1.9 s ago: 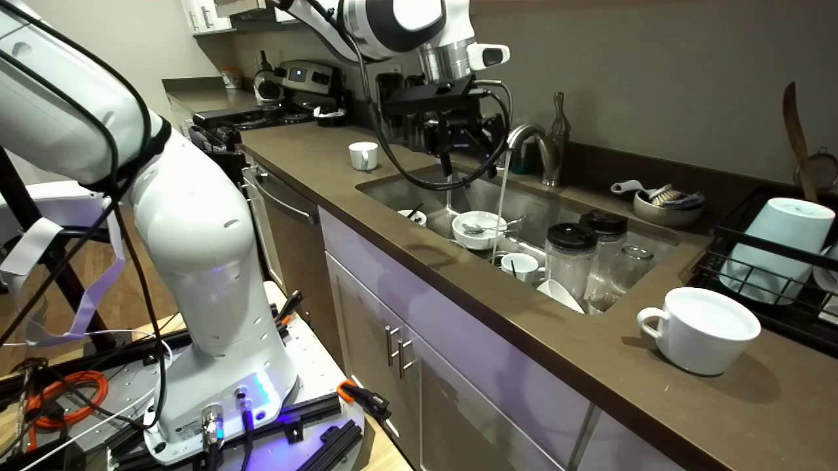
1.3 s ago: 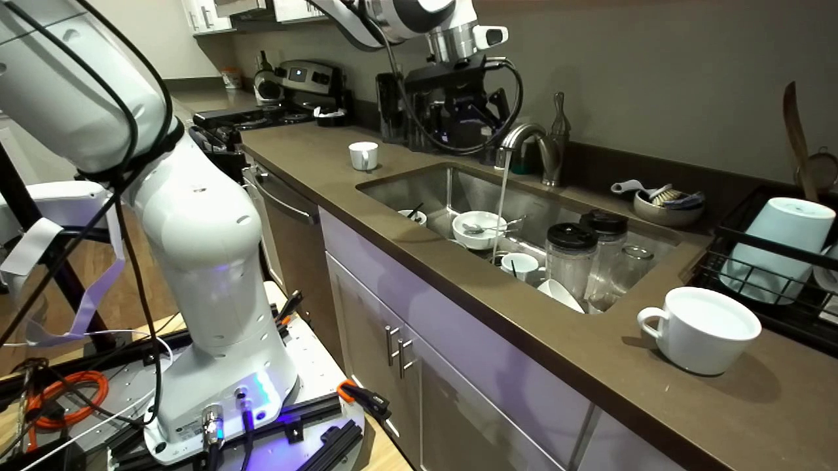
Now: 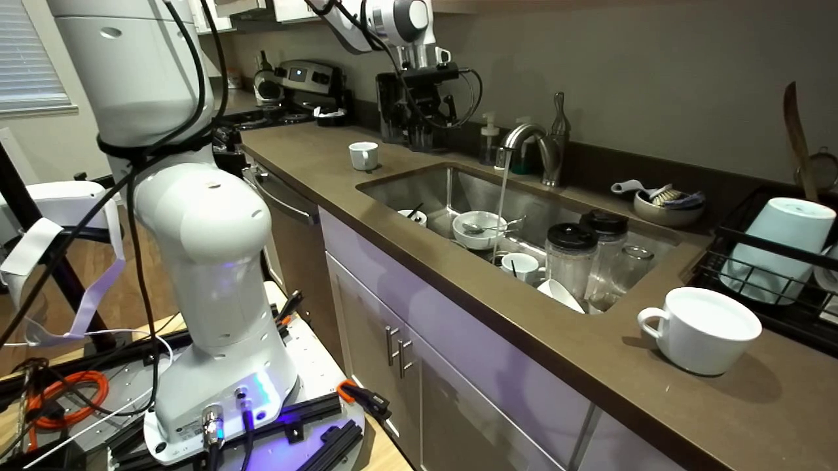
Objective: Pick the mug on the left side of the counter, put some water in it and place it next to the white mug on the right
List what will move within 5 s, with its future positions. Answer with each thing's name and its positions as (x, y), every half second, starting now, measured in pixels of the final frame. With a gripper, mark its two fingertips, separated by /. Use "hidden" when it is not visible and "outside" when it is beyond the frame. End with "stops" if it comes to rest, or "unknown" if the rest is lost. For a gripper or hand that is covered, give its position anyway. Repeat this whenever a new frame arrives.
gripper: (445, 138)/(413, 144) (438, 139)/(406, 145) (411, 143)/(383, 149) (409, 144)/(381, 151) (407, 145)/(380, 152) (395, 152)/(369, 157) (393, 154)/(368, 159) (394, 158)/(370, 161) (392, 157)/(368, 160) (388, 164)/(364, 166) (389, 166)/(365, 167)

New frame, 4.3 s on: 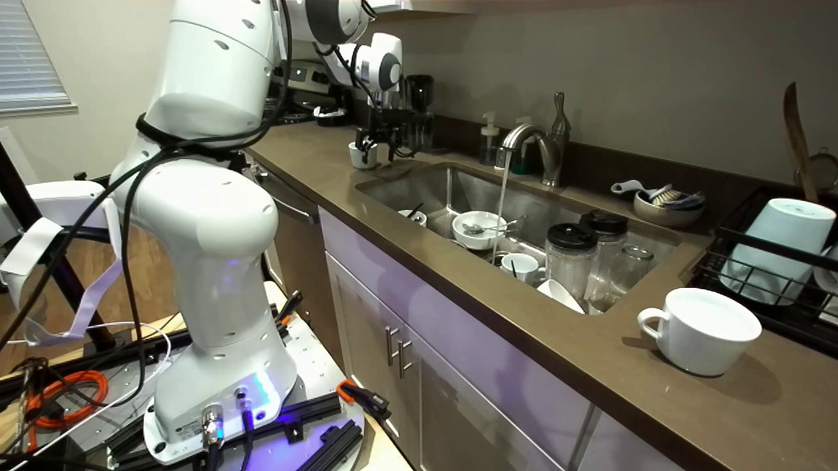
gripper: (390, 161)/(366, 163) (387, 167)/(363, 168) (389, 164)/(366, 165) (378, 166)/(366, 167) (372, 167)/(369, 167) (371, 167)/(368, 167) (367, 163)/(363, 163) (363, 157)/(360, 157) stops

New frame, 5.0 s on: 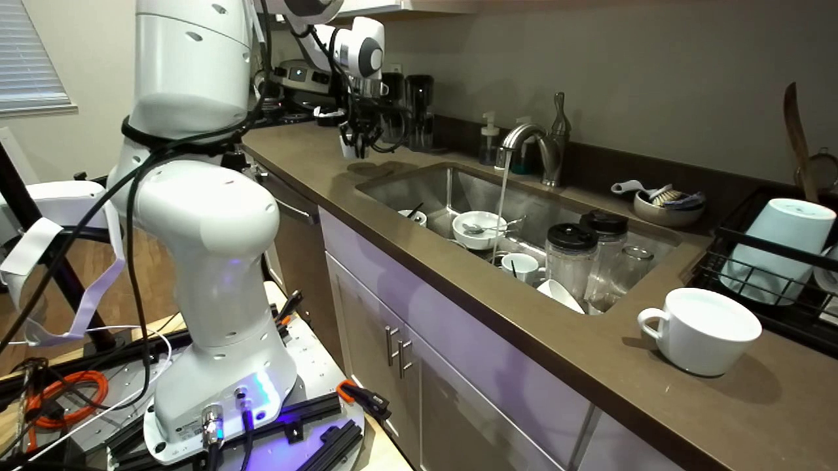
white mug: (355, 145) (358, 150) (373, 153) (389, 156) (402, 160) (416, 164) (432, 167) (448, 171) (458, 174) (463, 177) (468, 180)
gripper: (362, 158)/(358, 157) (361, 165)/(357, 165) (379, 167)/(375, 167) (398, 172)/(393, 172) (407, 176)/(402, 176) (406, 176)/(402, 176) (415, 179)/(411, 179) (439, 184)/(435, 183) (447, 192)/(443, 191) (434, 204)/(430, 203) (447, 201)/(443, 199)

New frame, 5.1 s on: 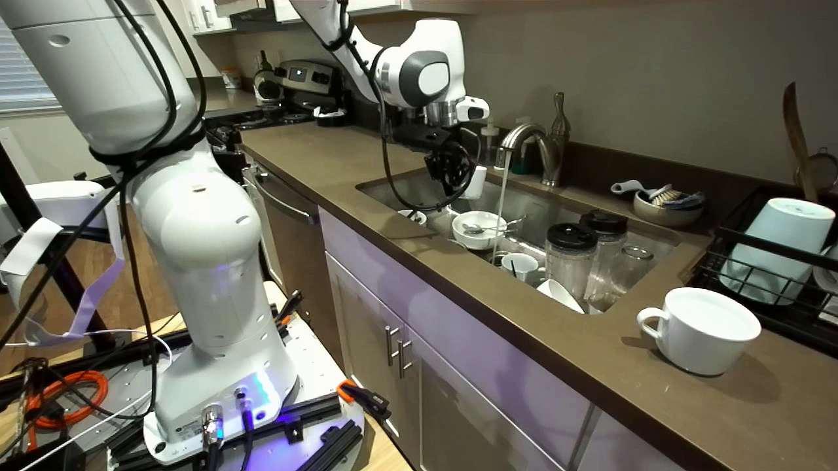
white mug: (469, 181) (490, 175) (499, 176) (500, 177) (500, 177) (500, 177) (500, 177) (500, 177) (498, 182) (491, 197) (497, 199)
gripper: (453, 198)/(449, 197) (476, 192)/(472, 190) (486, 193)/(482, 192) (486, 193)/(482, 192) (486, 193)/(482, 192) (486, 193)/(482, 192) (486, 193)/(482, 192) (486, 193)/(482, 192) (484, 197)/(480, 196) (474, 216)/(470, 214) (470, 213)/(467, 211)

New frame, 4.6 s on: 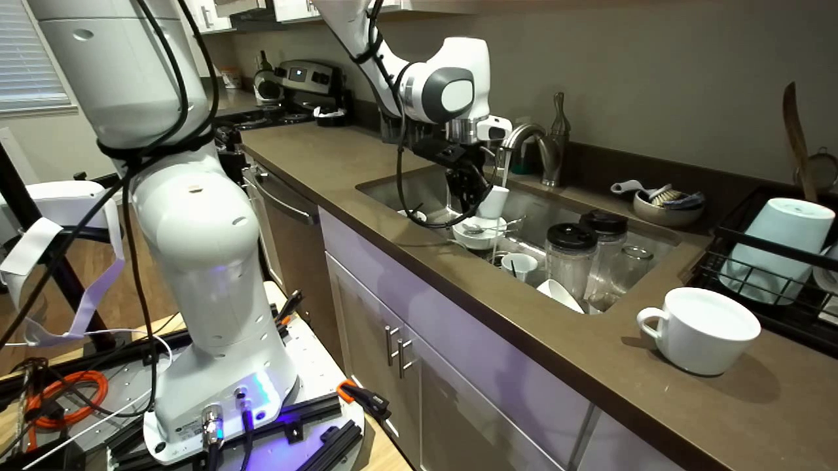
white mug: (490, 200) (499, 199) (508, 198) (524, 208) (541, 218) (556, 229) (564, 242) (572, 255) (584, 264) (605, 270) (623, 280)
gripper: (471, 216)/(468, 214) (471, 212)/(468, 210) (484, 213)/(481, 211) (500, 225)/(498, 222) (512, 238)/(509, 235) (523, 244)/(520, 240) (520, 248)/(518, 245) (529, 269)/(527, 265) (541, 279)/(540, 275) (562, 282)/(560, 278) (579, 293)/(577, 289)

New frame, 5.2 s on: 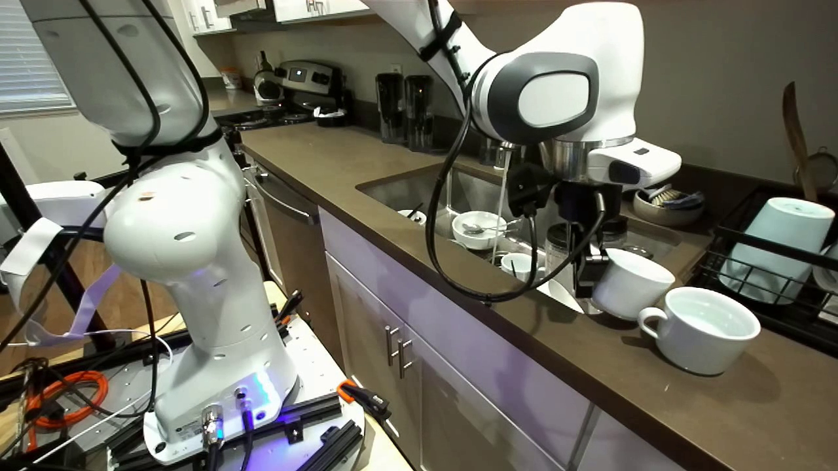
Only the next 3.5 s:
white mug: (630, 285) (645, 293) (664, 300) (678, 304) (668, 296) (659, 293) stops
wide white mug: (704, 331) (721, 339) (742, 350) (761, 360) stops
gripper: (583, 297)/(581, 293) (596, 305)/(594, 299) (612, 313)/(611, 308) (627, 318)/(625, 312) (616, 308)/(614, 304) (612, 304)/(609, 294) (609, 301)/(601, 277) (576, 269)/(564, 238)

